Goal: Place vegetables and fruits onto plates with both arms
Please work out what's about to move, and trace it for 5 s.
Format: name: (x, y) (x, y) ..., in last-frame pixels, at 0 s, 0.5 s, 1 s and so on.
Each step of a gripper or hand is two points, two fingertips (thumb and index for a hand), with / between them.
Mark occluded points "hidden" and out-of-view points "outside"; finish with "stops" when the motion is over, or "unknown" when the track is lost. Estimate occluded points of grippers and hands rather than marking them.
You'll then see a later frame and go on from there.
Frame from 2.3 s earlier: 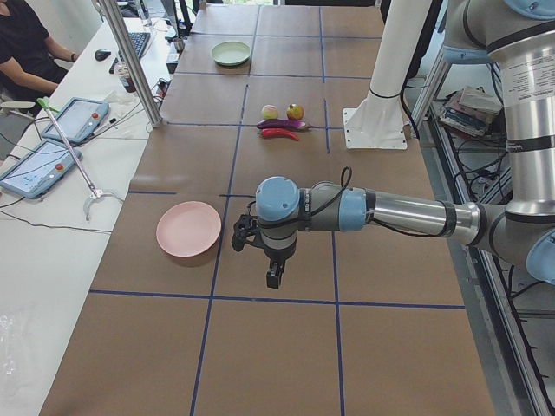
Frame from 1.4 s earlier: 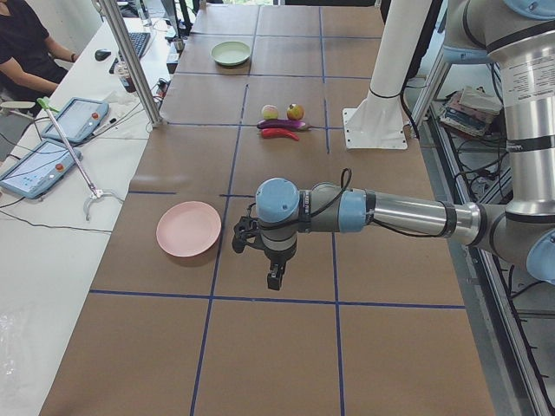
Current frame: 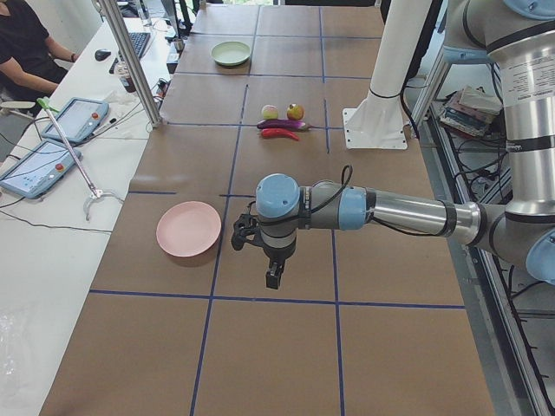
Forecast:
red-yellow pomegranate: (295, 112) (295, 112) (295, 112) (295, 112) (295, 112) (295, 112) (295, 112) (295, 112) (296, 112) (290, 93) (281, 68)
robot's right gripper: (297, 0)/outside (293, 6)/(290, 0) (286, 24)/(287, 19) (290, 46)/(294, 41) (296, 80)/(303, 73) (291, 105)/(299, 95) (291, 115)/(298, 104) (292, 118)/(299, 106) (293, 118)/(299, 108) (296, 98)/(302, 88) (278, 72)/(283, 62)

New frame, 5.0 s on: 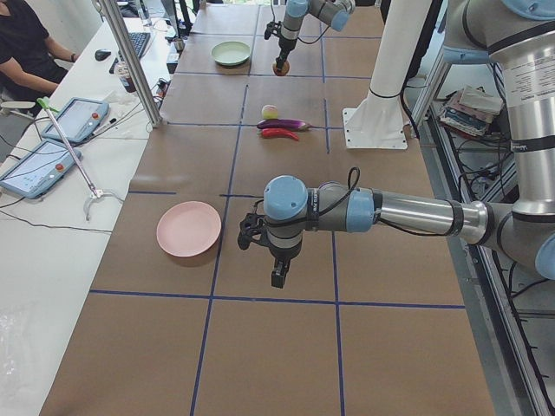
red-yellow pomegranate: (281, 68) (254, 55) (237, 46) (232, 45) (232, 47) (238, 48) (237, 49) (236, 47) stops
robot's left gripper: (280, 282)/(289, 253) (281, 283)/(289, 254) (281, 283)/(289, 253) (277, 278)/(286, 248) (264, 250)/(271, 224) (254, 193)/(258, 171) (277, 143)/(280, 124) (296, 133)/(299, 117) stops
robot's right gripper: (278, 72)/(283, 62) (253, 59)/(256, 49) (235, 51)/(238, 41) (232, 51)/(235, 42) (233, 52)/(236, 43) (231, 46)/(234, 38) (234, 37)/(238, 32) (242, 35)/(246, 31) (251, 41)/(255, 38) (255, 53)/(259, 49) (259, 63)/(262, 59)

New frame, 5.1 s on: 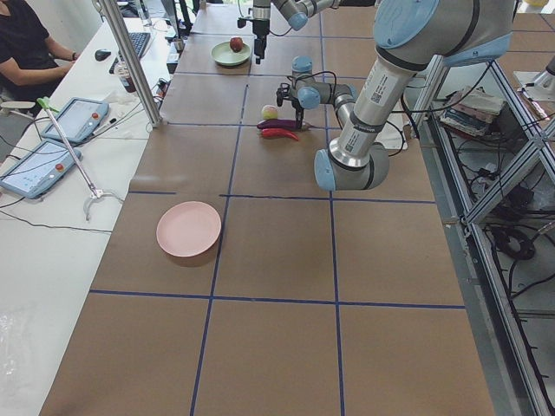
yellow-green peach: (270, 113) (270, 113) (270, 113) (270, 113) (270, 113) (270, 113) (270, 113) (267, 108) (260, 97) (253, 86) (242, 68)
purple eggplant: (283, 125) (252, 139) (222, 154) (194, 171) (179, 205) (170, 226) (171, 230) stops
human hand on the left: (69, 64)/(73, 66) (70, 63)/(74, 64) (71, 61)/(75, 63) (68, 55)/(71, 56) (41, 23)/(43, 21) (29, 10)/(32, 8) (38, 23)/(43, 23) (43, 29)/(49, 32) outside outside outside
robot's left gripper: (299, 129)/(300, 122) (287, 121)/(287, 116) (254, 136)/(253, 132) (213, 176)/(212, 172) (196, 216)/(196, 211) (191, 228)/(192, 219) (190, 230)/(192, 212) (191, 227)/(192, 208) (195, 218)/(195, 200) (226, 187)/(223, 169) (259, 151)/(256, 134)
robot's right gripper: (259, 66)/(263, 61) (261, 70)/(265, 65) (265, 81)/(270, 75) (270, 90)/(276, 83) (273, 96)/(279, 88) (270, 105)/(276, 95) (267, 112)/(273, 102) (265, 119)/(272, 108) (265, 123)/(271, 114) (252, 97)/(257, 90) (233, 64)/(237, 56)

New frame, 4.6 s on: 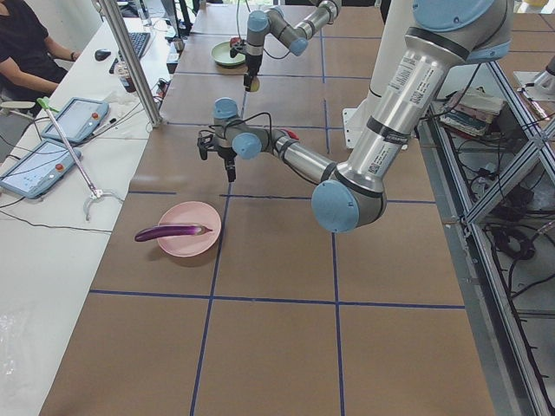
yellow-green peach: (252, 84) (241, 66) (233, 56) (228, 51) stops
red chili pepper: (279, 133) hidden hidden (279, 133) (279, 133) (276, 133) (250, 155) (219, 180) (197, 202) (194, 214) (192, 222)
robot's left gripper: (231, 181)/(228, 164) (262, 147)/(260, 130) (279, 132)/(276, 116) (280, 133)/(277, 119) (276, 136)/(274, 123) (271, 136)/(271, 129) (242, 140)/(242, 136) (205, 175)/(203, 171) (186, 208)/(185, 204) (183, 216)/(180, 207) (191, 215)/(192, 195)
robot's right gripper: (249, 92)/(254, 84) (232, 62)/(235, 53) (226, 58)/(229, 49) (228, 59)/(231, 50) (227, 58)/(230, 47) (227, 59)/(230, 49) (232, 58)/(234, 48) (241, 55)/(243, 47) (243, 55)/(245, 47) (244, 53)/(246, 46) (257, 39)/(259, 31)

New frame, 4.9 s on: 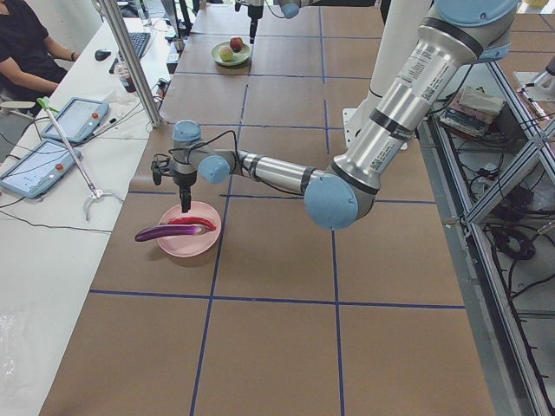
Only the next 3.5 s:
robot's left gripper: (186, 213)/(184, 194) (204, 224)/(209, 202) (216, 244)/(227, 219) (255, 283)/(263, 255) (271, 285)/(277, 255) (271, 274)/(277, 245) (273, 279)/(279, 250) (277, 284)/(283, 255)
robot's right gripper: (253, 45)/(255, 37) (272, 20)/(273, 13) (296, 1)/outside (306, 0)/outside (307, 3)/outside stops

